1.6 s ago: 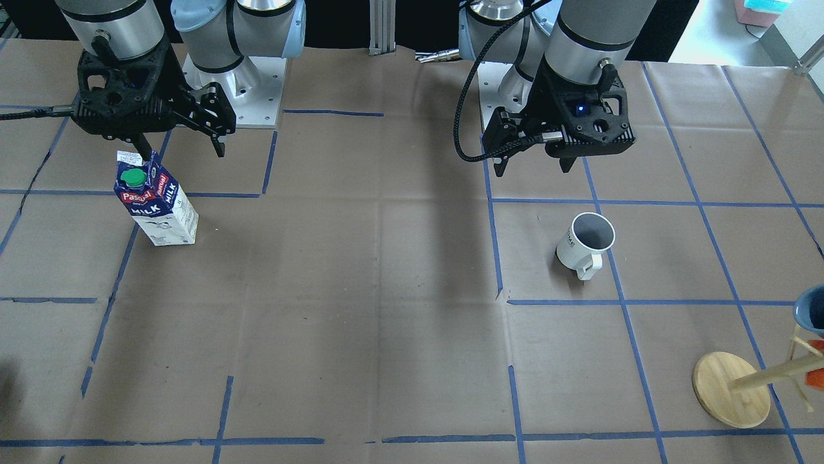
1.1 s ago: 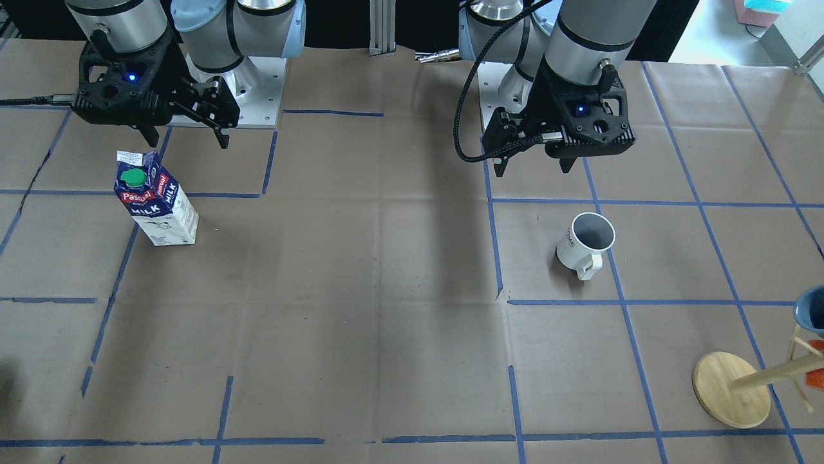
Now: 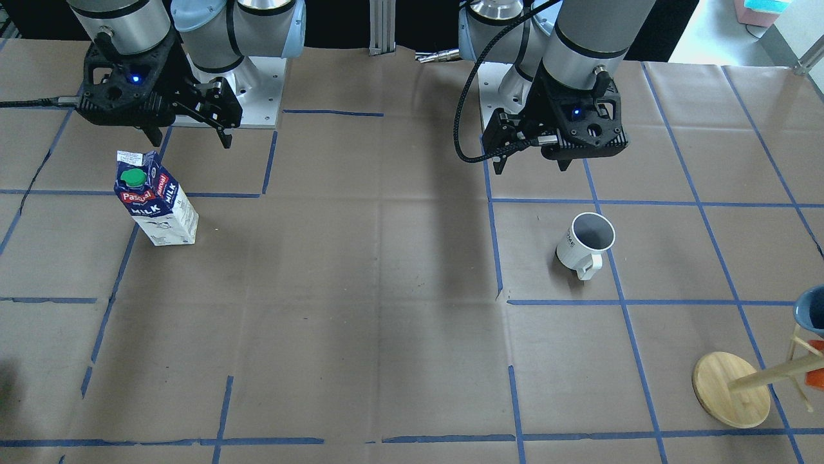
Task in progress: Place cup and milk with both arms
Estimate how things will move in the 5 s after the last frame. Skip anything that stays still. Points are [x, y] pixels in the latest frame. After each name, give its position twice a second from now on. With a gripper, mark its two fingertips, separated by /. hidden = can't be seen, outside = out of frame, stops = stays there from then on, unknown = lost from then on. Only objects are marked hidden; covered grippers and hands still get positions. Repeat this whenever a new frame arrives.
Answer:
white mug: [586, 244] [586, 244] [586, 244] [586, 244] [586, 244] [587, 246] [588, 248] [590, 251] [597, 255] [535, 281] [475, 307]
robot's left gripper: [557, 167]/[499, 170] [564, 169]/[510, 172] [607, 195]/[560, 197] [628, 211]/[585, 214] [638, 229]/[595, 231] [636, 238]/[593, 237] [628, 243]/[590, 241] [614, 248]/[601, 248] [617, 251]/[615, 251] [578, 266]/[576, 266] [497, 306]/[495, 306]

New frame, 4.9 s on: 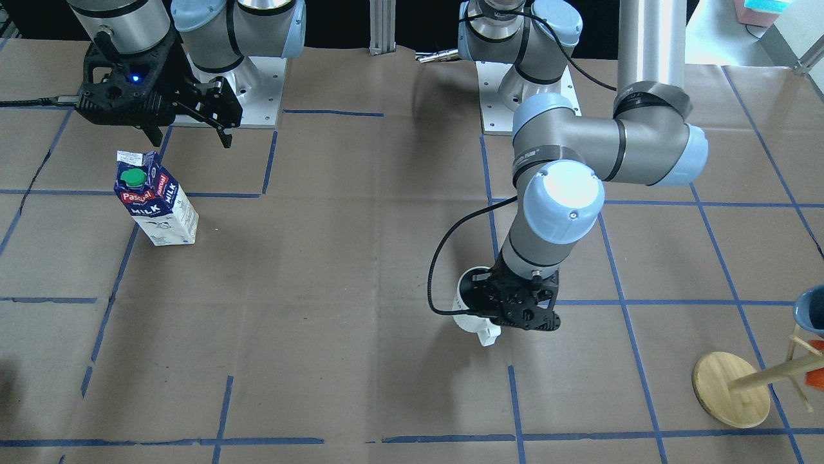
white mug: [479, 304] [442, 330] [407, 355] [404, 365] stops
robot's left gripper: [505, 302]/[503, 302] [449, 339]/[447, 339] [432, 359]/[430, 359] [429, 367]/[427, 366] [429, 368]/[424, 367] [440, 366]/[411, 359] [465, 330]/[410, 317] [499, 250]/[438, 238] [533, 179]/[470, 169] [565, 126]/[506, 120] [580, 116]/[522, 114]
robot's right gripper: [226, 144]/[162, 142] [226, 144]/[162, 143] [226, 144]/[162, 143] [226, 144]/[162, 143] [226, 144]/[162, 143] [224, 145]/[159, 143] [171, 151]/[105, 148] [123, 140]/[57, 142] [138, 143]/[78, 148] [146, 164]/[91, 169] [154, 166]/[100, 170]

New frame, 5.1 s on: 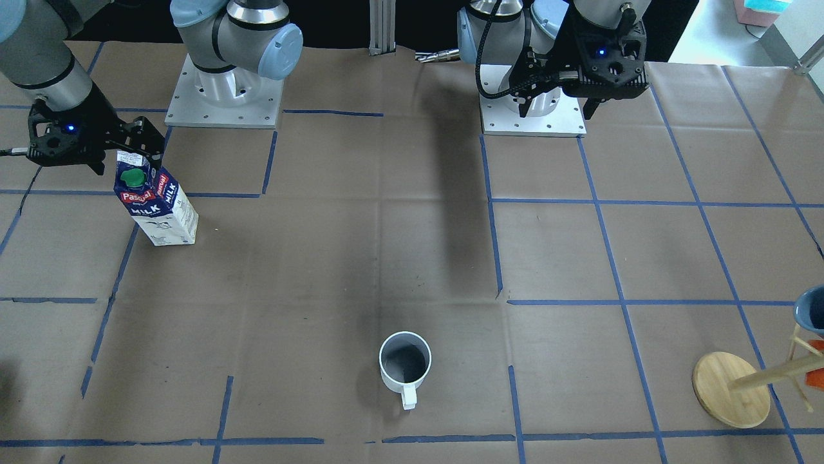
blue and white milk carton: [156, 201] [156, 201] [155, 202] [143, 209] [125, 219] [138, 238] [216, 271] [289, 318] [331, 351] [353, 356] [354, 352]
robot's right gripper: [157, 167]/[104, 171] [169, 175]/[118, 178] [163, 184]/[123, 187] [141, 189]/[120, 190] [99, 182]/[77, 182] [123, 218]/[97, 219] [223, 251]/[199, 250] [282, 303]/[258, 300] [350, 349]/[328, 345] [361, 345]/[341, 342] [366, 346]/[321, 339]

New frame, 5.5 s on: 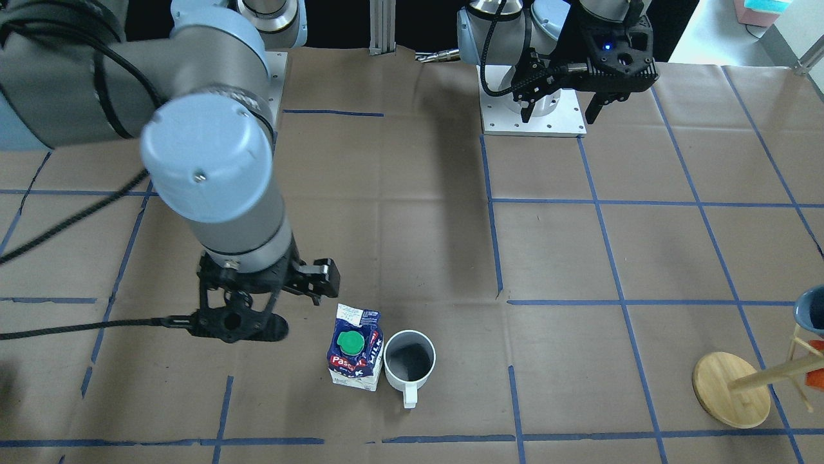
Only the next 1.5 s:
robot's right gripper: [318, 301]/[252, 295] [231, 207]/[161, 204] [217, 160]/[150, 156] [216, 162]/[149, 157]

